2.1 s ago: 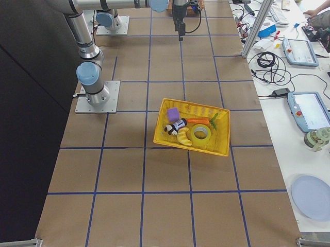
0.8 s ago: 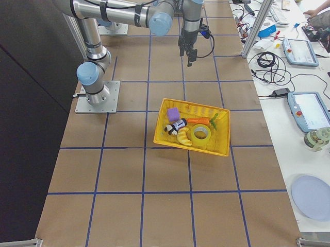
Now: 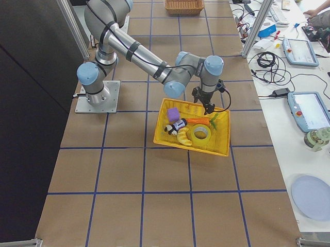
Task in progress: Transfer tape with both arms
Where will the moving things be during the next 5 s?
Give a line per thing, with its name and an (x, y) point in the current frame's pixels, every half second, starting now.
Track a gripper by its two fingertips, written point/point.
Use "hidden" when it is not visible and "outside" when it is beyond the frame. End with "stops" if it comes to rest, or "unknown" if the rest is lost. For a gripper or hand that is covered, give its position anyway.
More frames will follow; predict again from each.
yellow tape roll: (201, 134) (201, 134) (200, 135) (199, 136) (198, 129) (196, 106) (185, 79) (173, 51) (167, 46) (166, 49) (166, 49)
robot's left gripper: outside outside outside outside outside outside outside outside outside outside/(179, 1) (174, 18)/(175, 26)
robot's right gripper: (196, 103)/(205, 114) (196, 115)/(205, 126) (194, 123)/(201, 132) (192, 127)/(195, 131) (193, 125)/(195, 128) (192, 99)/(193, 102) (184, 59)/(185, 61) (171, 38)/(171, 40) (166, 32)/(166, 36) (174, 30)/(175, 39) (177, 31)/(178, 40)

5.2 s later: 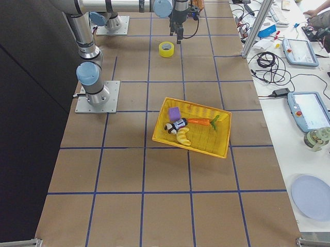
yellow tape roll: (166, 49) (166, 49) (168, 46) (171, 43) (173, 40) hidden hidden hidden hidden hidden hidden
robot's left gripper: (171, 27)/(171, 34) (169, 37)/(169, 44) (167, 41)/(167, 48) (168, 44)/(168, 46) (176, 27)/(176, 28) (187, 1)/(187, 3) outside outside outside outside outside/(173, 5)

